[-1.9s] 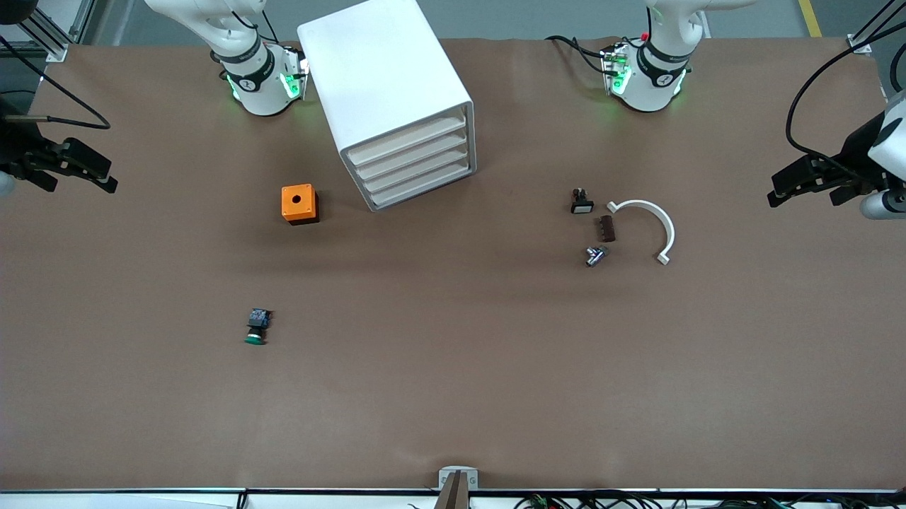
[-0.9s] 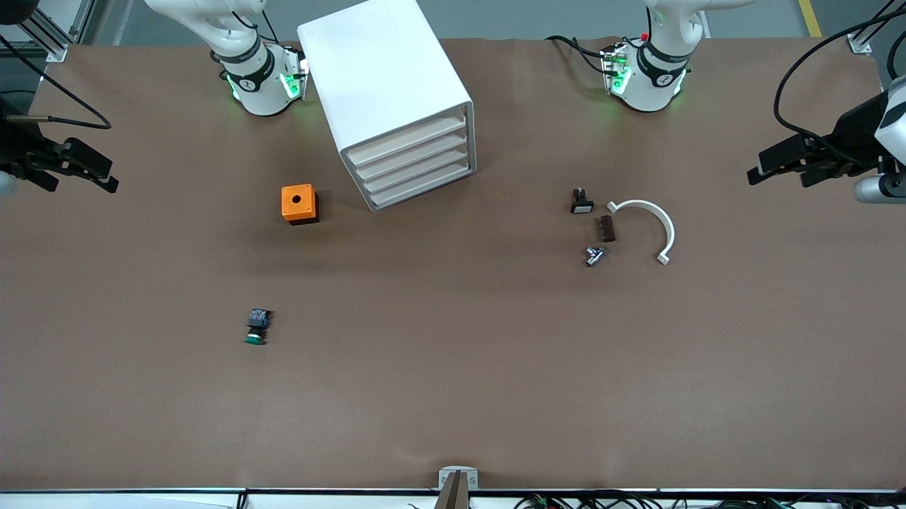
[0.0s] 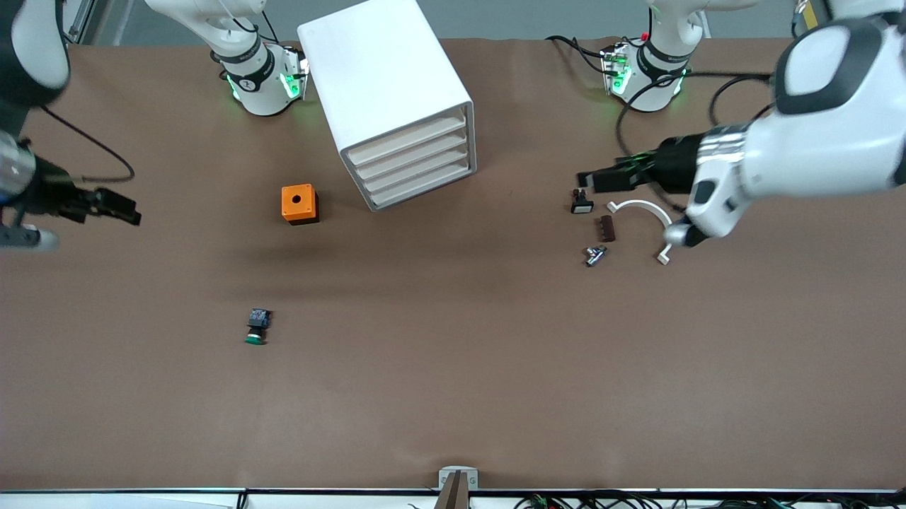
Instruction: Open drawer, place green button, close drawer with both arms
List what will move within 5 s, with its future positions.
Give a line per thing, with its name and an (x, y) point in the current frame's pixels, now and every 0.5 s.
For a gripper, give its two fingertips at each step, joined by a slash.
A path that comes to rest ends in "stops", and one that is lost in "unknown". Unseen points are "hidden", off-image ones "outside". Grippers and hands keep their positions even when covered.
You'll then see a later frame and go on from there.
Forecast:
green push button: (258, 327) (258, 327) (258, 327) (258, 327) (258, 327) (258, 327) (258, 327) (255, 326) (252, 325) (249, 314) (267, 296)
robot's left gripper: (576, 182)/(611, 166) (493, 230)/(521, 195) (469, 237)/(489, 201) (466, 226)/(479, 191) (459, 209)/(466, 177) (448, 194)/(450, 168) (446, 176)/(447, 161) (449, 172)/(447, 162) (445, 154)/(444, 145) stops
robot's right gripper: (88, 219)/(138, 221) (107, 267)/(154, 268) (166, 306)/(206, 312) (194, 324)/(232, 330) (221, 326)/(257, 333) (236, 322)/(270, 330) (243, 316)/(276, 324) (251, 318)/(271, 323) (251, 316)/(266, 320) (247, 305)/(262, 310) (262, 284)/(277, 292)

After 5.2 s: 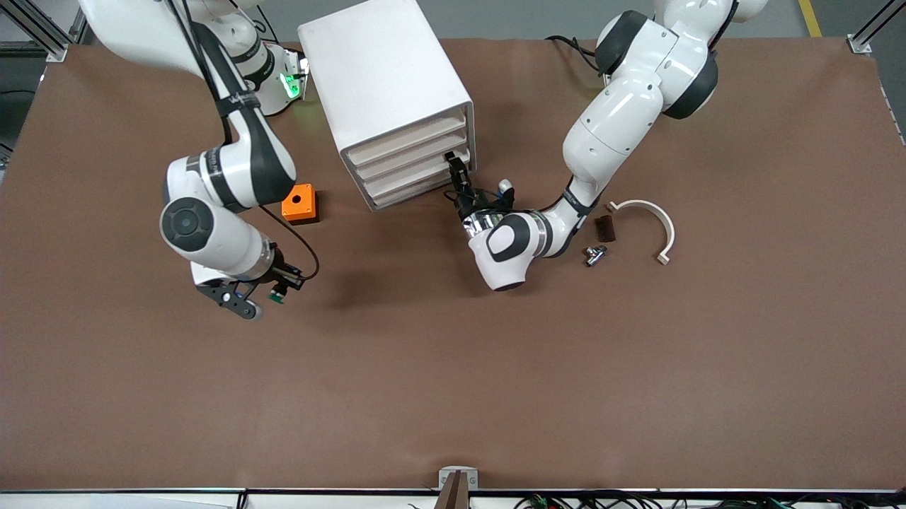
green push button: (282, 286) (333, 259) (379, 219) (410, 200) (425, 191) (443, 192) (449, 191) stops
white drawer: (401, 140) (410, 158) (420, 175) stops
robot's left gripper: (447, 153)/(447, 151) (456, 173)/(456, 171) (465, 189)/(465, 187) (469, 196)/(468, 192) (467, 217)/(470, 196) (460, 230)/(482, 197) (463, 245)/(494, 217) (451, 276)/(485, 255) stops
robot's right gripper: (282, 273)/(297, 282) (333, 247)/(347, 257) (383, 209)/(395, 221) (414, 189)/(423, 202) (429, 183)/(437, 196) (446, 183)/(453, 196) (453, 180)/(460, 194) (454, 179)/(461, 193) (448, 171)/(467, 201) (405, 195)/(440, 216) (304, 239)/(350, 248)

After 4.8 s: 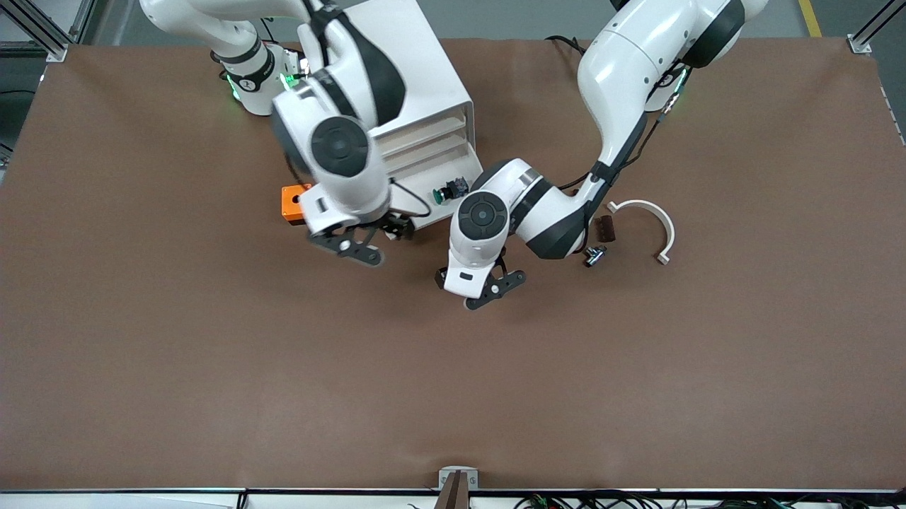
white drawer: (422, 178) (422, 178) (422, 178) (422, 178) (416, 169) (409, 155) (401, 141) stops
robot's left gripper: (451, 281)/(485, 262) (443, 271)/(477, 253) (434, 254)/(469, 239) (430, 239)/(464, 225) (420, 225)/(453, 213) (409, 212)/(442, 198) (397, 195)/(430, 181) (394, 192)/(427, 177) (394, 192)/(427, 177) (392, 190)/(424, 175) (395, 205)/(428, 188)
robot's right gripper: (353, 220)/(395, 234) (231, 244)/(280, 248) (127, 243)/(178, 243) (80, 237)/(133, 237) (76, 237)/(130, 236) (61, 238)/(118, 237) (51, 210)/(108, 209) (32, 197)/(85, 198) (52, 199)/(110, 196) stops

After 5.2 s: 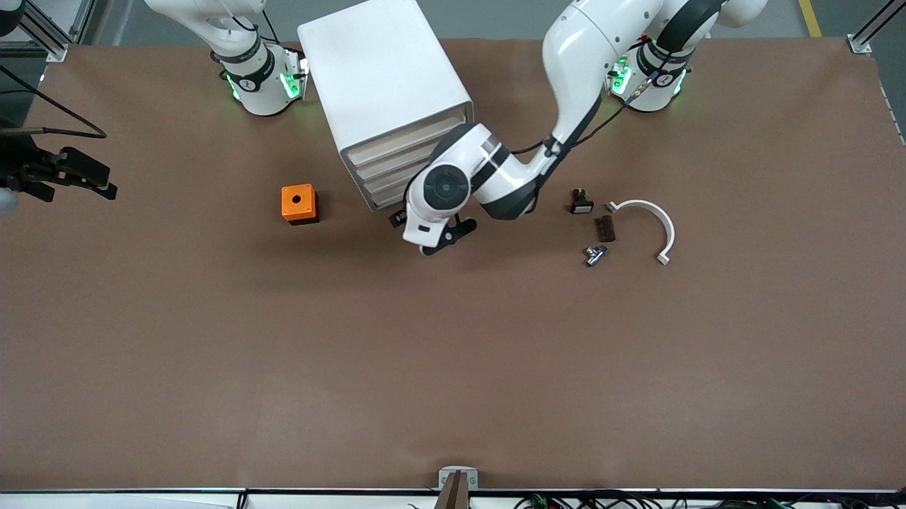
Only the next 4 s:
robot's left gripper: (402, 217)/(434, 198) (430, 253)/(461, 230) (460, 280)/(492, 253) (549, 268)/(590, 247) (660, 223)/(710, 214) (697, 203)/(747, 196) (722, 212)/(773, 205) (733, 221)/(785, 214) (771, 222)/(826, 216)

